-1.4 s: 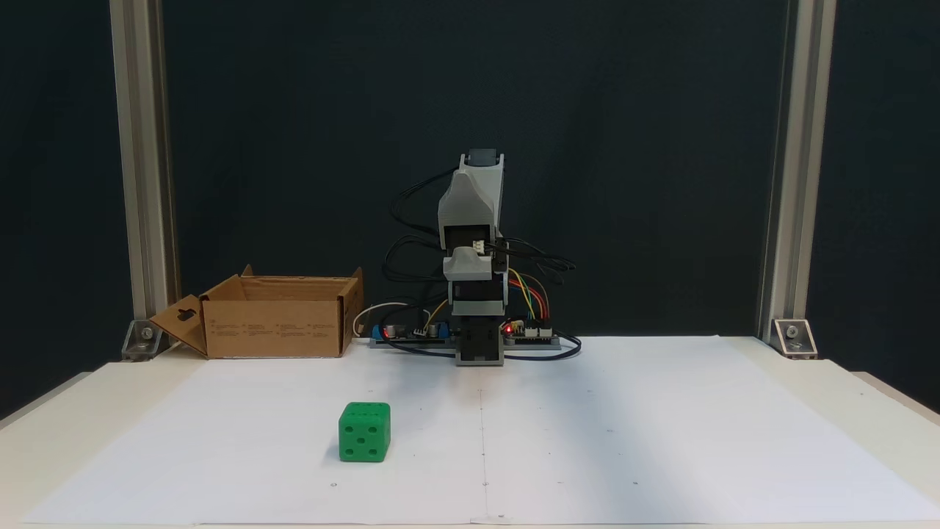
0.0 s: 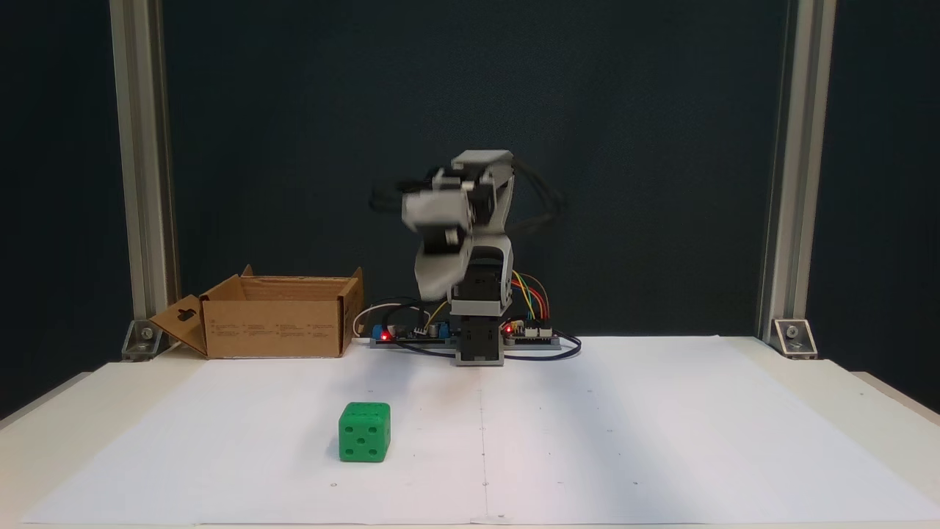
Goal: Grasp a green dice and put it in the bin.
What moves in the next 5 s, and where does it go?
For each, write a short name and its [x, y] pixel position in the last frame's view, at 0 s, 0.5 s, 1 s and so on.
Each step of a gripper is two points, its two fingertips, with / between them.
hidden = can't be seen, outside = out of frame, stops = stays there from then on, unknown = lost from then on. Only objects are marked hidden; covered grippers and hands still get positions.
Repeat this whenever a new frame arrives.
gripper: [419, 213]/[433, 271] [409, 268]/[430, 291] [425, 296]/[441, 287] [401, 310]/[417, 297] [381, 342]/[398, 323] [387, 371]/[400, 351] [374, 385]/[390, 363] [371, 397]/[386, 374] [358, 394]/[376, 374] [357, 400]/[376, 375] [350, 404]/[371, 378]

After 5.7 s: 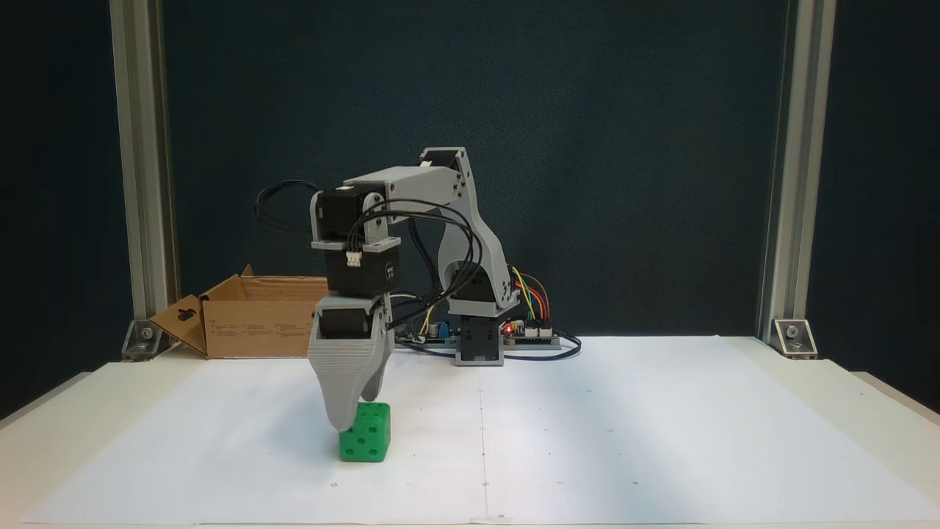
green dice: [364, 432] [364, 432] [364, 432] [365, 432] [367, 431] [369, 422] [369, 378] [344, 276] [313, 215] [276, 216] [284, 254]
gripper: [354, 440]/[375, 404] [355, 452]/[376, 418] [362, 460]/[380, 425] [357, 470]/[375, 437] [360, 469]/[375, 442] [370, 462]/[379, 444] [367, 407]/[376, 394] [329, 294]/[346, 294] [290, 229]/[314, 236] [249, 220]/[273, 230] [262, 260]/[285, 265]

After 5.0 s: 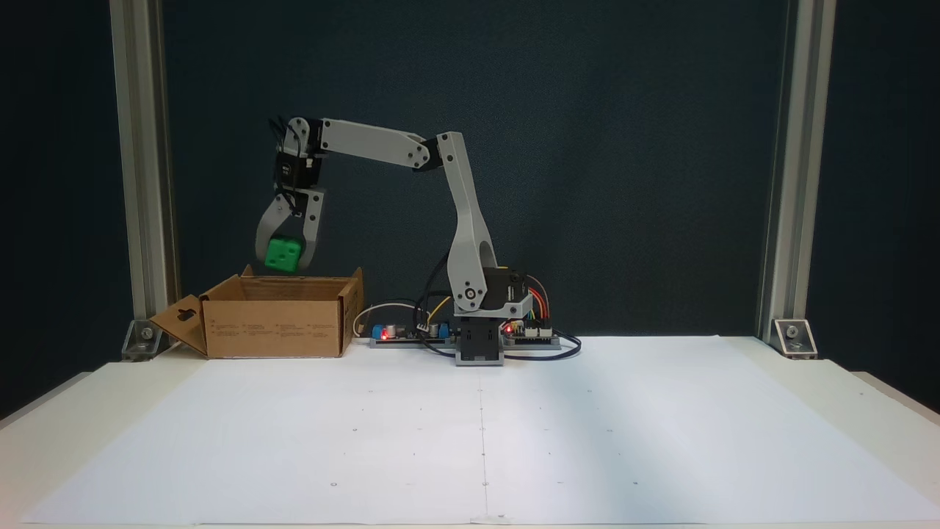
gripper: [262, 260]/[285, 265] [264, 261]/[296, 266] [256, 261]/[298, 267] [205, 228]/[254, 247] [223, 230]/[283, 254] [361, 237]/[395, 262] [446, 270]/[461, 287] [472, 304]/[480, 325] [525, 194]/[522, 248] [471, 153]/[479, 221] [482, 169]/[488, 236]

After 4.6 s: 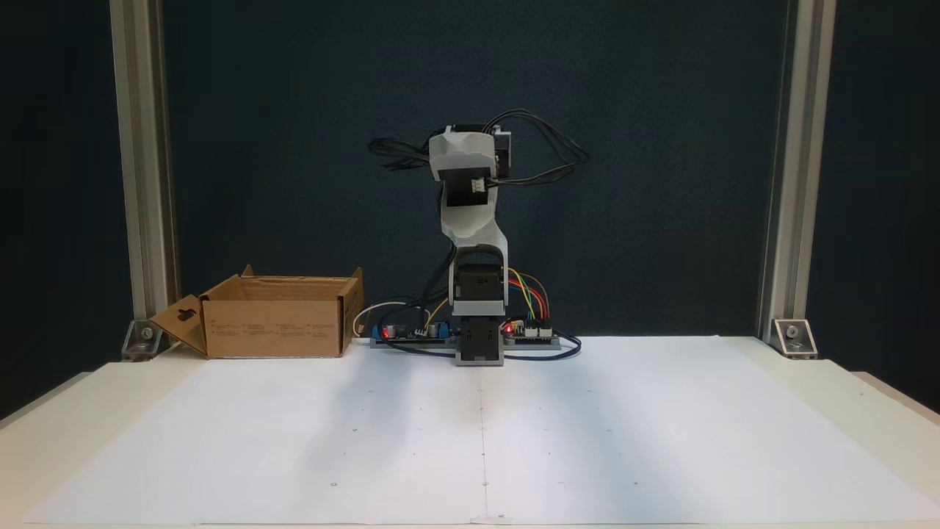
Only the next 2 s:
gripper: [465, 149]/[474, 218] [482, 245]/[488, 301] [482, 280]/[488, 334] [483, 268]/[489, 327] [486, 218]/[493, 283]

